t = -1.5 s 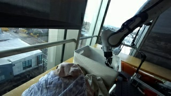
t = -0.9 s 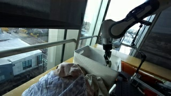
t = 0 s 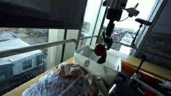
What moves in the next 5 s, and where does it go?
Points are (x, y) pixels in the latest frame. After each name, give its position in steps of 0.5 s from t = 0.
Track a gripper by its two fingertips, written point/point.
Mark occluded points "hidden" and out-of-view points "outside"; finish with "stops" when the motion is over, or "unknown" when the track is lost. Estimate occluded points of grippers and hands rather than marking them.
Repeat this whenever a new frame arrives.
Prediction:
red radish plush with green leaves: (103, 50) (100, 55) (97, 61) (95, 70) (94, 74) (94, 74) (94, 74) (95, 76) hidden hidden hidden
lavender patterned garment: (57, 86) (57, 86) (57, 86) (57, 86) (57, 86) (57, 86) (57, 86) (57, 86) (62, 80) (71, 71) (84, 54)
peach cloth: (72, 73) (72, 73) (72, 73) (72, 73) (72, 73) (72, 73) (72, 75) (77, 82) (84, 80) (91, 73) (101, 56)
gripper: (107, 41)/(107, 41) (104, 47)/(104, 48) (101, 51)/(100, 52) (100, 46)/(98, 50) (94, 43)/(91, 50) (81, 43)/(74, 51) (71, 69)/(64, 83) (74, 82)/(69, 95) (76, 84)/(74, 90) (85, 66)/(85, 66) (96, 34)/(96, 34)

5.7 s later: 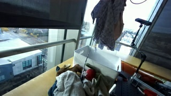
lavender patterned garment: (106, 23) (106, 27) (106, 31) (110, 23) (110, 26) (110, 29) (104, 39) (97, 52) (92, 60) stops
peach cloth: (117, 23) (117, 27) (116, 32) (118, 27) (120, 29) (121, 32) (114, 43) (106, 55) (100, 60) stops
gripper: (113, 8)/(113, 8) (113, 12)/(113, 12) (113, 19)/(113, 19) (118, 7)/(118, 7) (121, 0)/(121, 0) (117, 15)/(117, 15) (112, 27)/(112, 27) (112, 27)/(109, 27) (108, 29)/(104, 31) (98, 48)/(94, 55) (82, 60)/(78, 71)

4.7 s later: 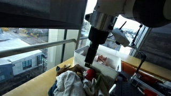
red radish plush with green leaves: (94, 74) (94, 74) (95, 75) (96, 76) (98, 77) (101, 78) (100, 78) (100, 77) (99, 77) stops
smooth off-white cloth: (94, 87) (94, 87) (94, 87) (95, 88) (97, 89) (100, 89) (98, 89) stops
white textured towel: (69, 85) (69, 85) (70, 85) (71, 86) (75, 86) stops
teal blue cloth: (57, 85) (57, 85) (57, 85) (59, 85) (62, 85) stops
brown plush animal: (70, 71) (70, 71) (70, 71) (70, 72) (72, 73) (74, 73) stops
gripper: (91, 56)/(87, 66) (77, 61)/(72, 72) (78, 74)/(75, 84) (83, 84)/(81, 95) (86, 89)/(85, 95) (94, 91)/(94, 91) (99, 77)/(99, 77) (104, 69)/(105, 74) (106, 72)/(109, 82) (105, 72)/(108, 83) (104, 71)/(107, 82)

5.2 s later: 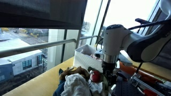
red radish plush with green leaves: (98, 76) hidden hidden hidden hidden (105, 79) (106, 67) (110, 45) (113, 33) (113, 36) (108, 53)
smooth off-white cloth: (98, 89) (98, 89) (98, 90) (98, 89) (98, 89) (100, 88) (102, 72) (103, 43) (106, 30) (106, 34) (98, 50)
gripper: (104, 74)/(109, 85) (105, 86)/outside (102, 86)/outside (96, 81)/(107, 89) (96, 82)/(104, 88) (102, 82)/(105, 84) (107, 67)/(110, 69) (107, 34)/(109, 35) (112, 20)/(113, 21) (111, 29)/(111, 29) (110, 29)/(111, 31)

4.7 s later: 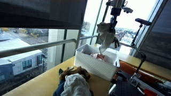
red radish plush with green leaves: (112, 38) (106, 59) (106, 59) (106, 59) (106, 59) (106, 59) (106, 59) hidden hidden hidden (106, 59)
smooth off-white cloth: (106, 36) (95, 56) (95, 56) (95, 56) (95, 56) (95, 56) hidden hidden hidden hidden hidden
white textured towel: (76, 86) (76, 86) (76, 86) (76, 86) (76, 86) (76, 86) (75, 88) (74, 89) (78, 80) (84, 68) (89, 54)
teal blue cloth: (62, 86) (62, 86) (62, 86) (62, 86) (62, 86) (62, 86) (62, 87) (61, 87) (69, 80) (79, 71) (89, 61)
gripper: (110, 30)/(111, 31) (110, 28)/(111, 31) (109, 35)/(114, 40) (106, 37)/(117, 43) (90, 45)/(97, 52) (78, 62)/(84, 71) (74, 81)/(78, 92) (73, 90)/outside (84, 92)/(84, 94) (91, 77)/(92, 77) (95, 48)/(95, 48)

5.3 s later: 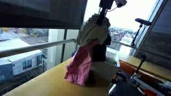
white textured towel: (94, 31) (101, 4) (104, 1) (102, 19) (100, 36) (99, 49) (99, 54) stops
teal blue cloth: (93, 47) (101, 24) (106, 21) (105, 36) (104, 48) (100, 53) (98, 55) stops
bright pink garment: (81, 63) (88, 33) (92, 27) (93, 40) (94, 51) hidden hidden hidden hidden hidden hidden
gripper: (98, 28)/(98, 28) (107, 3)/(107, 3) (110, 3)/(110, 3) (106, 21)/(106, 21) (104, 34)/(104, 34) (105, 36)/(104, 36) (103, 33)/(103, 35) (101, 40)/(105, 45) (100, 41)/(105, 46) (91, 42)/(98, 48) (81, 50)/(91, 56)

